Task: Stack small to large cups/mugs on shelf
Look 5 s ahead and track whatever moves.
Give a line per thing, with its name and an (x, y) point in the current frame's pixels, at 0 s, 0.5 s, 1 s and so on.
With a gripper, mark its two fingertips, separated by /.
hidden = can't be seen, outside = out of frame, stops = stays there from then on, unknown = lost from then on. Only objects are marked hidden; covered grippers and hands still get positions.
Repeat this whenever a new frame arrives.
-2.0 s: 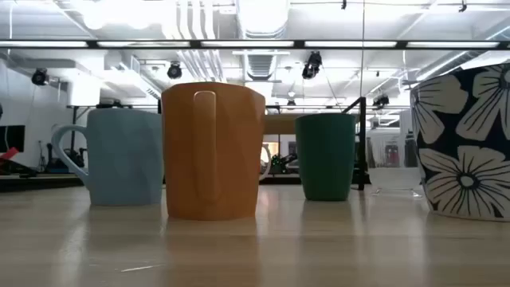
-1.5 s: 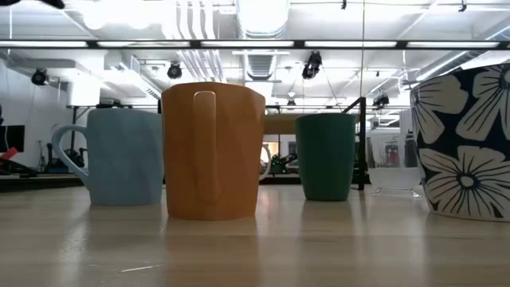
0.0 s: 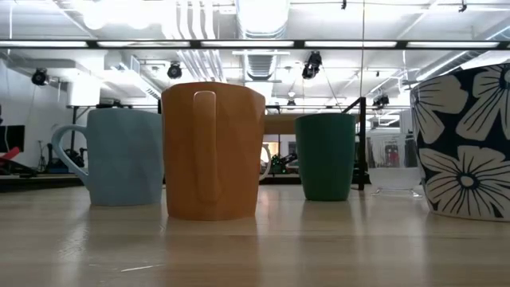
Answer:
robot's left gripper: outside outside outside outside outside (137, 27)/(136, 25) (120, 41)/(117, 35) (103, 88)/(99, 86) (118, 75)/(116, 73) (120, 83)/(118, 83) (118, 88)/(116, 88)
robot's right gripper: outside outside outside outside outside outside (505, 82)/(490, 85) (434, 106)/(428, 102) (436, 99)/(425, 108) (458, 130)/(447, 136) (427, 122)/(417, 131)

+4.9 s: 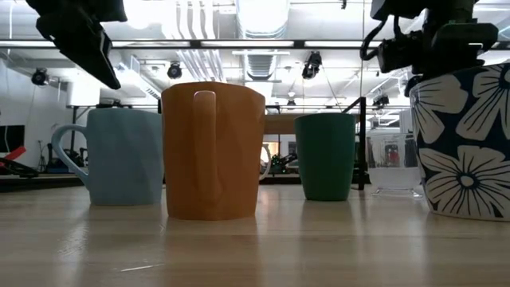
clear glass mug: (395, 163) (395, 163) (395, 163) (395, 163) (395, 163) (383, 129) (371, 96) (356, 61) (314, 53) (319, 64) (323, 84)
robot's left gripper: (118, 87)/(116, 87) (115, 100)/(113, 101) (113, 106)/(110, 108) (116, 103)/(114, 104) (118, 99)/(116, 99) (118, 99)/(116, 100) stops
robot's right gripper: (436, 124)/(426, 132) (434, 133)/(423, 140) (429, 146)/(418, 152) (437, 154)/(428, 158) (433, 156)/(431, 157) (434, 154)/(433, 154) (404, 85)/(404, 85) (382, 54)/(382, 54) (338, 48)/(338, 49) (339, 60)/(339, 60) (342, 78)/(342, 78)

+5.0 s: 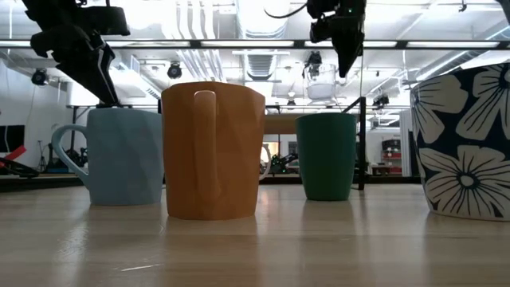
clear glass mug: (323, 84) (322, 91) (322, 95) (324, 100) (325, 102) (324, 101) stops
robot's right gripper: (342, 78)/(342, 78) (339, 87)/(339, 87) (338, 90)/(338, 90) (344, 97)/(345, 98) (342, 97)/(342, 97) (341, 97)/(341, 97) (341, 97)/(342, 98) (341, 97)/(341, 98) (337, 97)/(337, 97) stops

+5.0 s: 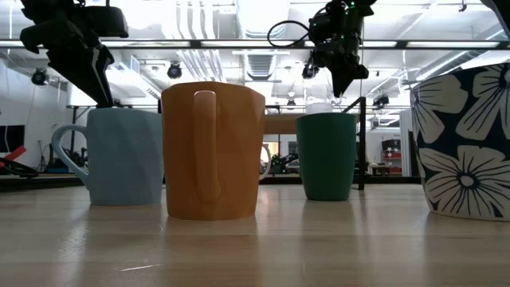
robot's left gripper: (111, 104)/(106, 104) (111, 104)/(106, 104) (110, 104)/(106, 104) (109, 104)/(106, 104) (109, 104)/(105, 104) (108, 105)/(104, 105) (114, 102)/(111, 101) (123, 99)/(120, 96) (147, 97)/(144, 96) (159, 99)/(160, 101) (163, 103)/(164, 105)
robot's right gripper: (336, 97)/(337, 97) (335, 96)/(337, 98) (336, 97)/(339, 99) (335, 97)/(339, 99) (334, 85)/(339, 88) (338, 39)/(342, 45) (371, 8)/(373, 16) (377, 12)/(376, 23) (332, 33)/(331, 41) (294, 66)/(295, 71) (258, 102)/(260, 105)

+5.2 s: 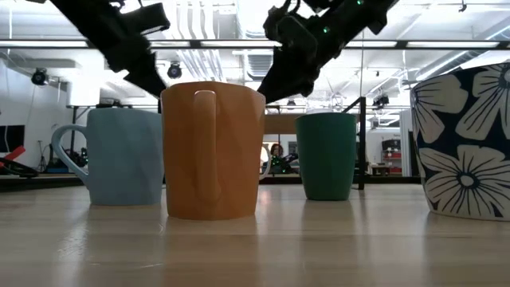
robot's left gripper: (171, 98)/(173, 100) (196, 86)/(194, 86) (193, 78)/(186, 75) (183, 99)/(171, 97) (214, 90)/(199, 89) (216, 116)/(203, 115) (224, 125)/(210, 125) (226, 126)/(214, 125) (231, 126)/(209, 129) (229, 127)/(207, 126) (227, 128)/(206, 124)
robot's right gripper: (255, 98)/(257, 102) (280, 40)/(280, 46) (324, 25)/(321, 33) (335, 19)/(331, 28) (344, 14)/(337, 23) (343, 12)/(336, 21) (343, 14)/(337, 24) stops

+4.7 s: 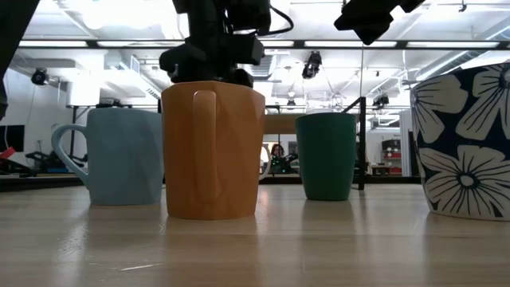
robot's left gripper: (229, 127)/(206, 125) (223, 130)/(202, 125) (226, 132)/(206, 128) (209, 143)/(186, 137) (194, 148)/(169, 141) (194, 148)/(169, 144) (203, 147)/(178, 145) (215, 146)/(199, 144) (209, 146)/(199, 144) (207, 146)/(201, 144) (204, 144)/(203, 144)

